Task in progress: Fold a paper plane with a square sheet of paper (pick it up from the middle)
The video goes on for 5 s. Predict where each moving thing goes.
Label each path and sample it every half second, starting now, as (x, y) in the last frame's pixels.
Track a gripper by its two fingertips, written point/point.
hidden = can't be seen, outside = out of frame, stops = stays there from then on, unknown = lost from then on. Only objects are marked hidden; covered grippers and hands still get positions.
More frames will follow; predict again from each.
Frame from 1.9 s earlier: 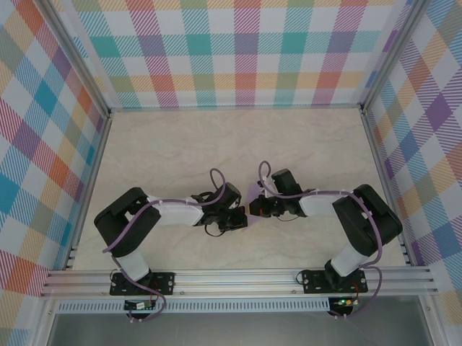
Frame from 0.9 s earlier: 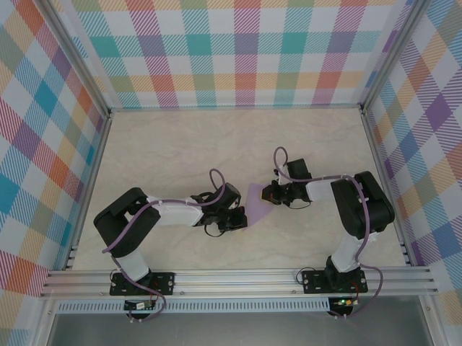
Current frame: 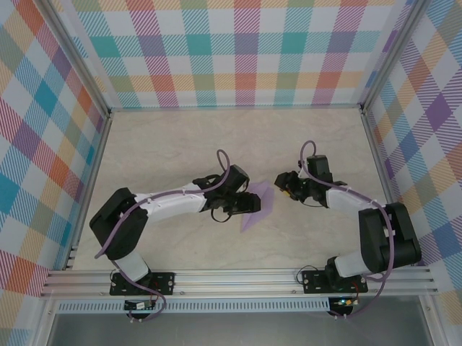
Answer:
folded purple paper: (257, 203) (256, 202) (255, 201) (252, 189) (250, 177) (247, 165) (230, 169) (213, 181) (214, 191) stops
robot's left gripper: (245, 209)/(257, 207) (215, 202)/(238, 196) (218, 202)/(238, 192) (232, 195)/(243, 179) (237, 178)/(243, 164) (239, 172)/(241, 168) (231, 177)/(232, 176) (198, 182)/(199, 182) (218, 196)/(229, 198) (207, 179)/(231, 177) (174, 194)/(198, 184)
robot's right gripper: (274, 183)/(280, 188) (256, 202)/(260, 206) (252, 203)/(253, 203) (248, 161)/(248, 161) (245, 161)/(245, 162) (244, 168)/(245, 169) (248, 170)/(256, 178) (265, 179)/(280, 188) (270, 186)/(286, 195) (252, 201)/(262, 205) (216, 208)/(217, 208)

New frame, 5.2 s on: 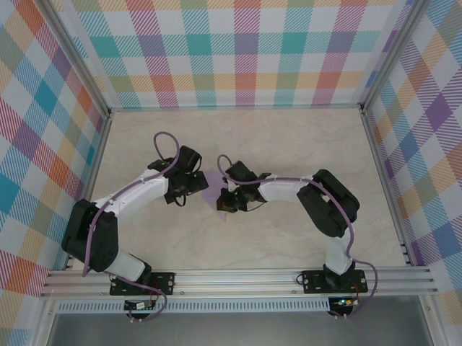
folded purple paper: (216, 192) (230, 197) (230, 197) (231, 197) (233, 197) stops
robot's left gripper: (176, 195)/(200, 185) (180, 196)/(203, 186) (192, 204)/(212, 193) (202, 207)/(218, 196) (214, 209)/(225, 201) (218, 210)/(227, 204) (220, 210)/(227, 205) (224, 207)/(230, 203) stops
robot's right gripper: (218, 210)/(218, 210) (238, 217)/(239, 217) (235, 204)/(237, 205) (236, 207)/(239, 208) (241, 207)/(244, 208) (241, 202)/(241, 203) (244, 203)/(244, 203) (246, 202)/(247, 202) (248, 198)/(252, 201) (244, 198)/(250, 200) (243, 202)/(244, 202)

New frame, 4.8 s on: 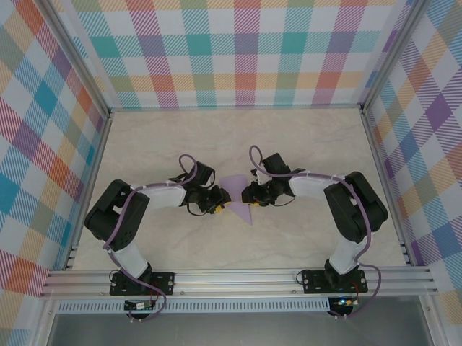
folded purple paper: (236, 195) (237, 195) (241, 191) (241, 188) (240, 185) (239, 185) (236, 187) (236, 188) (238, 192) (240, 196) (233, 197)
robot's left gripper: (224, 207)/(230, 203) (225, 206)/(231, 201) (226, 206)/(235, 199) (230, 203)/(239, 192) (228, 192)/(235, 179) (228, 191)/(234, 177) (228, 188)/(234, 176) (229, 186)/(233, 180) (229, 188)/(231, 185) (234, 196)/(234, 196) (230, 201)/(230, 201)
robot's right gripper: (242, 201)/(247, 203) (244, 202)/(245, 202) (245, 195)/(245, 195) (243, 190)/(243, 191) (242, 185)/(243, 186) (241, 184)/(241, 185) (241, 184)/(241, 184) (243, 187)/(243, 188) (244, 189)/(245, 190) (252, 191)/(258, 196) (255, 206)/(274, 204)

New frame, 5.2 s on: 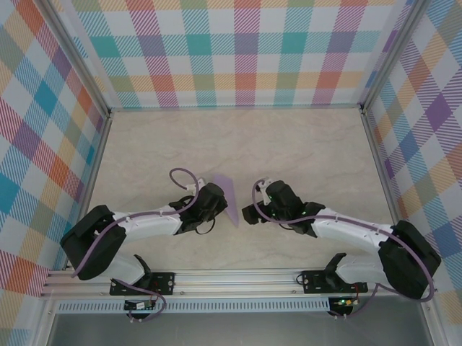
robot's right gripper: (245, 210)/(263, 202) (232, 227)/(242, 213) (230, 221)/(235, 213) (232, 219)/(234, 214) (230, 220)/(235, 211) (226, 215)/(232, 207) (226, 212)/(232, 203) (224, 206)/(233, 196) (224, 211)/(232, 200) (227, 211)/(232, 204) (229, 208)/(230, 207)

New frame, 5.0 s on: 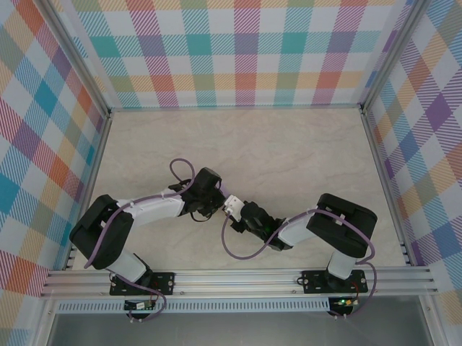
robot's left gripper: (221, 204)/(223, 202) (205, 198)/(215, 187) (210, 199)/(221, 186) (217, 200)/(225, 192) (223, 199)/(230, 192) stops

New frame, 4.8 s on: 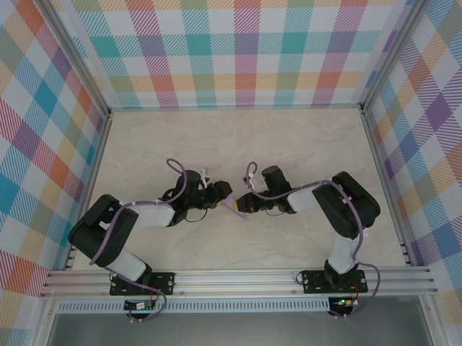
robot's left gripper: (227, 195)/(233, 190) (228, 201)/(234, 196) (229, 205)/(234, 202) stops
robot's right gripper: (234, 207)/(234, 207) (233, 212)/(233, 212) (233, 212)/(233, 212) (233, 212)/(233, 212) (233, 212)/(233, 212) (237, 215)/(238, 215) (238, 215)/(240, 216) (242, 217)/(243, 217) (240, 215)/(243, 215) (241, 209)/(243, 209) (237, 215)/(237, 215)

